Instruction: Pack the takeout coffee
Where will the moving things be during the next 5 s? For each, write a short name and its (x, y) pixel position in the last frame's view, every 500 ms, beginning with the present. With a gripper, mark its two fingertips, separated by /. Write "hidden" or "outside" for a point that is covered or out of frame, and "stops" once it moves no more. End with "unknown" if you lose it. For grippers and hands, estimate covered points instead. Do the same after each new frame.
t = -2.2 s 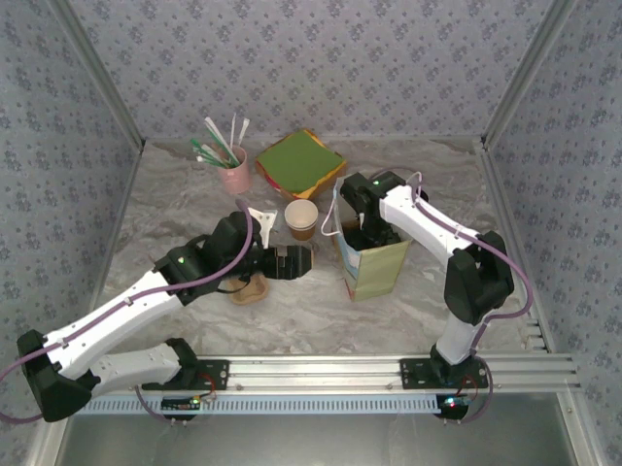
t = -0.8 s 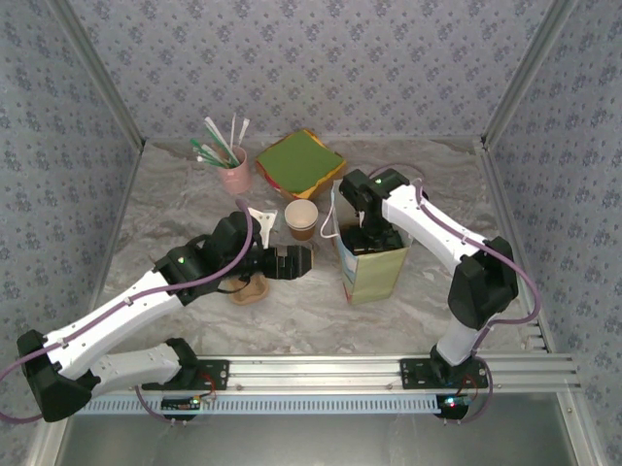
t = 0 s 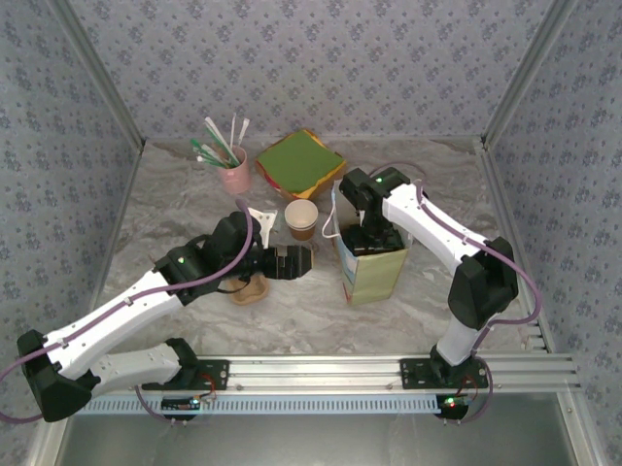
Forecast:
robot's left gripper: (279, 255)/(310, 258) (279, 255)/(310, 258) (279, 255)/(310, 258) (277, 253)/(309, 256) (271, 243)/(305, 245) (245, 218)/(280, 215) (226, 173)/(252, 167) (209, 155)/(228, 150) (213, 154)/(229, 150) (215, 156)/(227, 153) (221, 149)/(221, 148)
robot's right gripper: (353, 260)/(386, 258) (355, 256)/(384, 255) (356, 252)/(382, 251) (362, 242)/(378, 242) (369, 221)/(381, 220) (357, 190)/(383, 188) (354, 165)/(393, 164) (340, 160)/(378, 159) (336, 156)/(373, 155) stops

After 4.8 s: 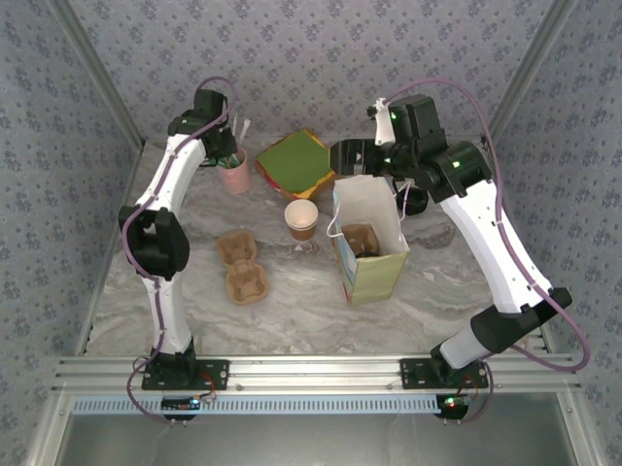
wooden stirrer: hidden hidden (234, 139) (290, 136) (345, 181) (361, 227) (365, 247) stops
robot's left gripper: (220, 151)/(223, 150) (220, 146)/(220, 146) (217, 123)/(218, 122) (275, 116)/(275, 116) (334, 163)/(335, 164) (362, 188)/(377, 198) (308, 140)/(334, 146) (282, 146)/(304, 148) (288, 160)/(308, 162) (285, 166)/(306, 170) (294, 167)/(298, 168)
robot's right gripper: (335, 157)/(372, 156) (336, 156)/(373, 156) (337, 158)/(374, 158) (377, 166)/(416, 169) (410, 185)/(450, 193) (409, 189)/(448, 196) (393, 173)/(431, 180) (376, 147)/(413, 152) (358, 150)/(393, 154) (352, 156)/(386, 160) (353, 158)/(387, 162)

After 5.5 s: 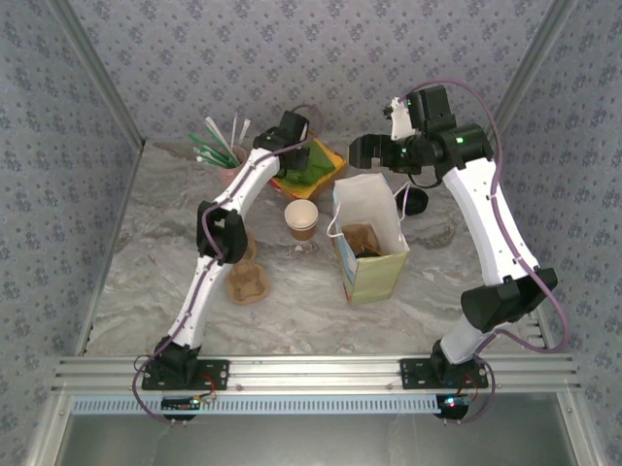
green napkin: (304, 163) (303, 153) (306, 131) (334, 129) (337, 138) (339, 152) (349, 153) (348, 151) (343, 163) (353, 201) (356, 223)
robot's left gripper: (294, 161)/(294, 161) (292, 148)/(293, 148) (292, 129)/(293, 129) (329, 127)/(329, 127) (341, 151)/(341, 152) (345, 170)/(345, 171) (354, 174)/(354, 174) (362, 165)/(363, 166) (350, 183)/(350, 183) (345, 190)/(364, 208) (341, 177)/(374, 203)
robot's right gripper: (353, 158)/(387, 162) (353, 160)/(387, 164) (358, 161)/(393, 165) (391, 166)/(427, 173) (407, 178)/(445, 187) (417, 183)/(454, 195) stops

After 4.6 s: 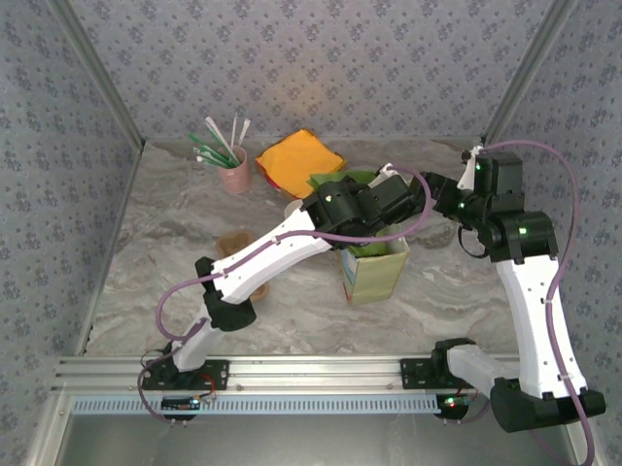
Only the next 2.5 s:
green napkin: (356, 209) (357, 226) stops
robot's left gripper: (347, 190)/(369, 211) (334, 170)/(371, 195) (234, 149)/(277, 155) (153, 228)/(189, 215) (163, 235)/(196, 227) (175, 228)/(208, 224)
robot's right gripper: (416, 185)/(452, 199) (416, 184)/(452, 198) (434, 181)/(468, 201) (428, 222)/(461, 235) (424, 221)/(457, 226) (418, 223)/(451, 226)

